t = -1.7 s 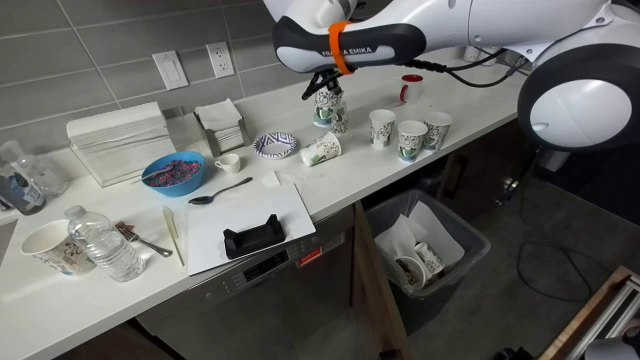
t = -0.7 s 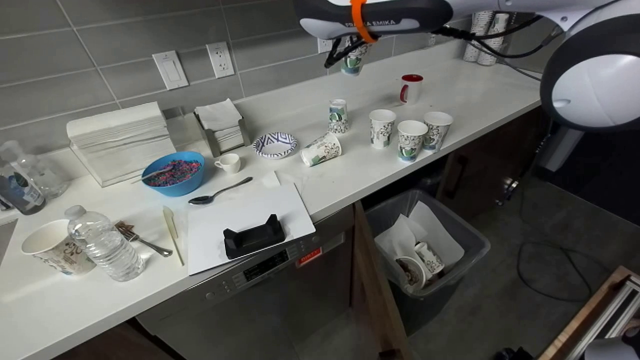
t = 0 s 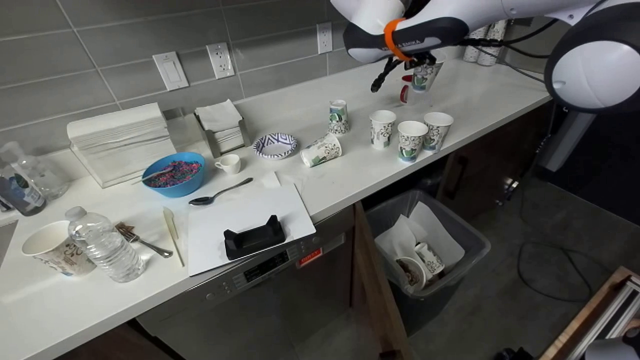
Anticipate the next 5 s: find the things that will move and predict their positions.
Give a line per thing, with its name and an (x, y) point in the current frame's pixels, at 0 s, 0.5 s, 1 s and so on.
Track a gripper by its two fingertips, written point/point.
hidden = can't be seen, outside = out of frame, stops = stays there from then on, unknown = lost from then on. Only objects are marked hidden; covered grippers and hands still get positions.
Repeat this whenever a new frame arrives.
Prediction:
patterned paper cup: (425, 74) (431, 84) (437, 94) (431, 97) (426, 101) (423, 105) (420, 110) stops
gripper: (434, 61)/(433, 62) (444, 84)/(444, 85) (443, 87)/(442, 88) (435, 91)/(435, 92) (431, 91)/(430, 92) (427, 94)/(426, 96) (424, 85)/(420, 100) (405, 51)/(398, 76) (368, 62)/(359, 83) (341, 95)/(331, 109) (334, 125)/(323, 131)

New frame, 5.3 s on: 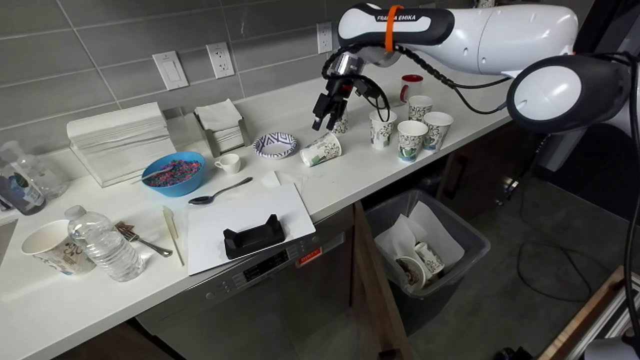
patterned paper cup: (322, 150) (322, 150) (322, 150) (322, 150) (321, 150) (319, 152) (318, 149) (321, 143) (325, 134) (331, 122) (337, 115)
gripper: (329, 130)/(317, 130) (325, 127)/(312, 127) (330, 129)/(315, 129) (331, 130)/(316, 131) (333, 131)/(317, 133) (328, 136)/(319, 137) (324, 132)/(323, 132) (324, 123)/(323, 124) (325, 113)/(325, 114) (329, 98)/(328, 99) (333, 96)/(333, 97)

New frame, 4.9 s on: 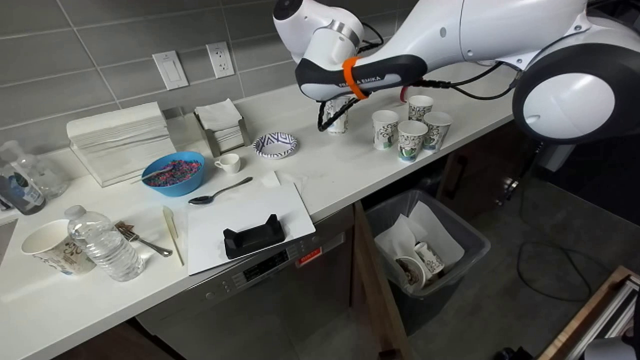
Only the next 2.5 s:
patterned paper cup: (336, 114) (344, 120) (353, 127) stops
gripper: (333, 95)/(333, 96) (337, 104)/(337, 104) (349, 113)/(349, 114) (355, 113)/(353, 118) (350, 98)/(343, 119) (361, 84)/(346, 107)

